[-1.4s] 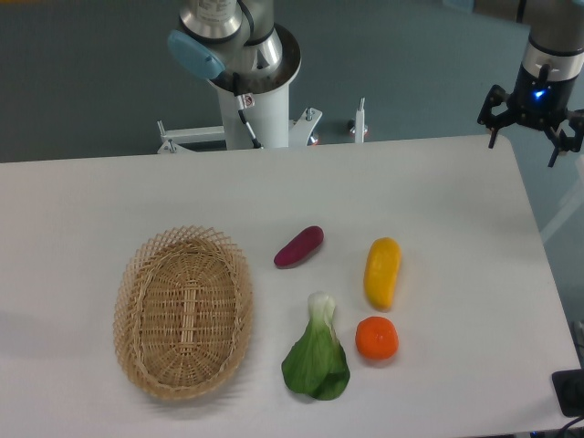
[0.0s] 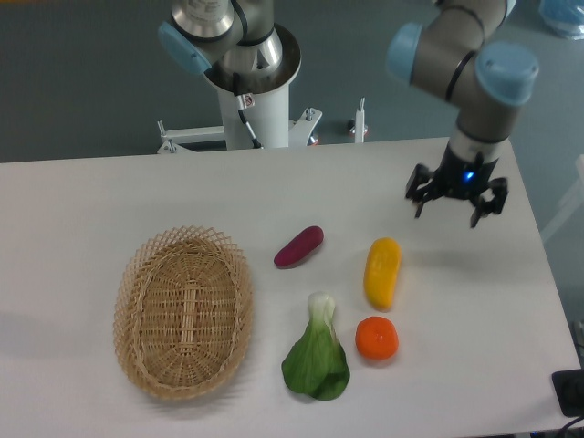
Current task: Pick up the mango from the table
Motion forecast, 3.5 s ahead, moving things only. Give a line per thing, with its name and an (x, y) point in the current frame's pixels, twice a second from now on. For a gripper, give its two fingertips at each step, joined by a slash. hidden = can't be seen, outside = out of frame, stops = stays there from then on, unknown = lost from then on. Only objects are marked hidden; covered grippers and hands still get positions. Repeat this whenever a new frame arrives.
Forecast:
yellow mango: (382, 273) (382, 273) (382, 273) (382, 273) (391, 276) (436, 255) (467, 233) (474, 219)
gripper: (475, 217)/(424, 208) (427, 261)/(379, 254) (413, 268)/(367, 260) (406, 267)/(366, 260) (402, 267)/(377, 263) (459, 257)/(429, 255) (486, 221)/(456, 216) (492, 214)/(462, 208)

